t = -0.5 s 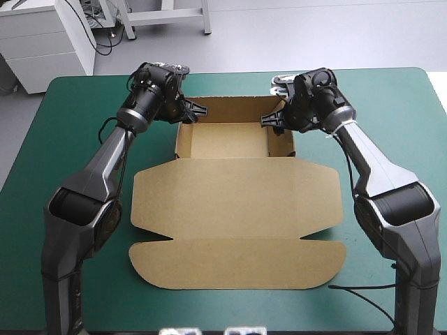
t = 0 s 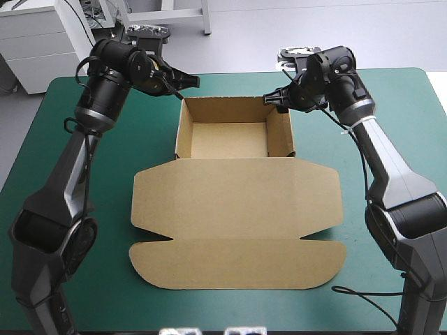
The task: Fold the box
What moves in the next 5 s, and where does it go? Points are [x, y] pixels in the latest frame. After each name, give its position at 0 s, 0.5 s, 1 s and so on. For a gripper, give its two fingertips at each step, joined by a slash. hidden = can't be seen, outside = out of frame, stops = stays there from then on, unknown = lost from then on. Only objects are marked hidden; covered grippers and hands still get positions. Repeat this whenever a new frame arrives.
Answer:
brown cardboard box with open lid: [237, 198] [237, 198] [238, 198] [246, 188] [267, 167] [339, 123] [382, 147] [378, 162] stops
left gripper: [148, 80]/[175, 82] [104, 119]/[134, 121] [61, 159]/[93, 161] [54, 211]/[89, 214] [47, 254]/[85, 257] [47, 256]/[85, 259] [47, 257]/[84, 261] [45, 262]/[82, 267] [48, 259]/[86, 265] [50, 250]/[88, 255] [50, 248]/[88, 251]
right gripper: [281, 112]/[307, 109] [282, 124]/[306, 121] [283, 135]/[304, 132] [288, 131]/[301, 129] [309, 118]/[316, 117] [394, 86]/[400, 87] [444, 122]/[446, 125] [437, 139]/[444, 143] [442, 123]/[446, 128] [419, 143]/[436, 145] [387, 184]/[421, 181]

